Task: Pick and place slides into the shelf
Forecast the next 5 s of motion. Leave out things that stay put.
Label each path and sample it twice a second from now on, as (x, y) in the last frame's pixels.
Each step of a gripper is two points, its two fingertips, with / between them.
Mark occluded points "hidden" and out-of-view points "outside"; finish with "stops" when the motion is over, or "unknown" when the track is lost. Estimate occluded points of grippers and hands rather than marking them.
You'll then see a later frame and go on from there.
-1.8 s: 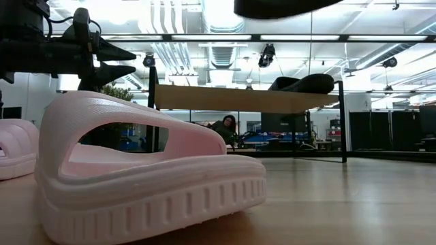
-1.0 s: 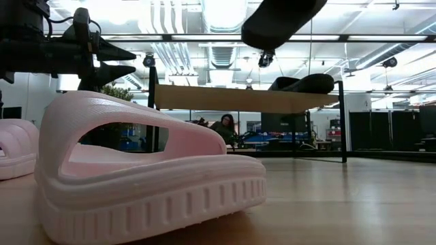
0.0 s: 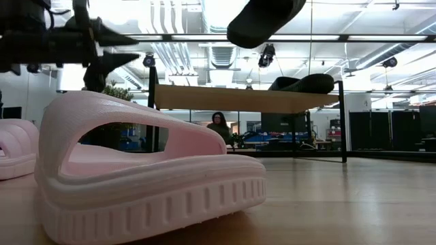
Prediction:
black slide sandal: (268, 14) (267, 14) (267, 10) (266, 7) stops
robot's left gripper: (139, 56)/(138, 45) (165, 11)/outside (198, 9)/outside (223, 23)/outside (235, 29)/(238, 2) (240, 28)/outside (241, 23)/(243, 5) (241, 20)/(242, 16) stops

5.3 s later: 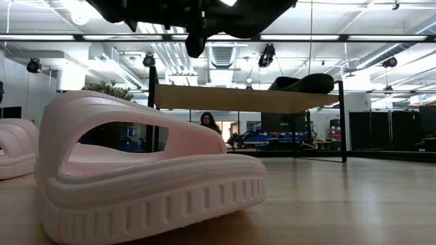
black slide sandal: (262, 8) (262, 8) (252, 1) hidden hidden hidden hidden hidden (238, 0) stops
robot's left gripper: (241, 20)/(242, 16) (241, 21)/(241, 17) (241, 8)/(241, 4) outside outside outside outside outside outside outside outside

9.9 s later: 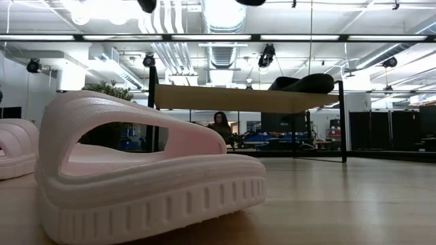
black slide sandal: (251, 0) (248, 2) (253, 18) (257, 38) (256, 52) (256, 66) (260, 77) (262, 78) stops
robot's left gripper: outside outside (166, 1)/outside outside outside (160, 6)/outside stops
robot's right gripper: outside outside (244, 16)/(244, 16) (241, 35)/(241, 35) (240, 54)/(240, 54) (241, 65)/(241, 65) (246, 79)/(246, 79) (247, 80)/(247, 80) (251, 84)/(251, 84) (253, 84)/(252, 83) (261, 82)/(259, 80)

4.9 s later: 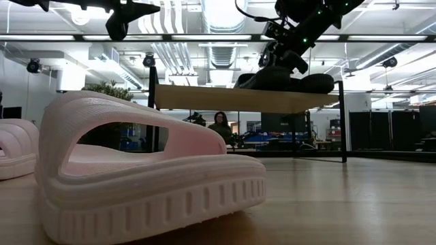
robot's left gripper: (160, 8)/outside (160, 8)/outside (160, 8)/outside (157, 2)/outside outside outside outside outside outside outside (113, 3)/(113, 3)
robot's right gripper: (260, 82)/(258, 80) (264, 67)/(263, 66) (256, 27)/(257, 33) outside outside outside outside outside outside outside outside

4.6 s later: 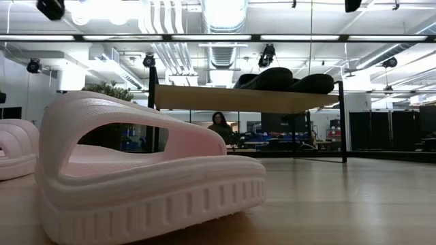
robot's left gripper: outside (115, 0)/outside outside (130, 5)/outside (125, 3)/outside outside outside outside outside outside (128, 75)/(136, 22)

